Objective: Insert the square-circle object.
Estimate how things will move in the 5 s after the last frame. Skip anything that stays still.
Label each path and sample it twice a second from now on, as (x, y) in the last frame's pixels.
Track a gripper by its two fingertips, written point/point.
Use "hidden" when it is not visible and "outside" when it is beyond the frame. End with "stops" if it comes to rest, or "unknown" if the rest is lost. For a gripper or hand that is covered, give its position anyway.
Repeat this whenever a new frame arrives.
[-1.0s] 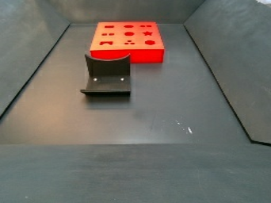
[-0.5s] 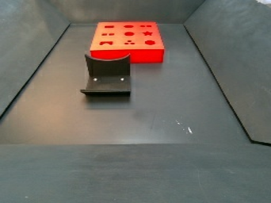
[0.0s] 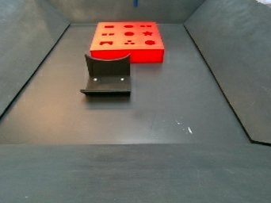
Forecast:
blue two-pronged square-circle peg: (135, 3) (138, 7) (143, 8) (146, 8) (147, 10) (147, 11) stops

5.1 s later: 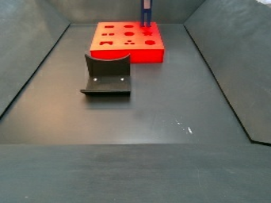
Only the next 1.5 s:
blue two-pronged square-circle peg: (147, 13) (147, 13) (148, 14) (149, 18)
robot gripper: (147, 8)/(147, 6) (147, 8)/(147, 6) (149, 11)/(148, 8) (150, 17)/(149, 15)

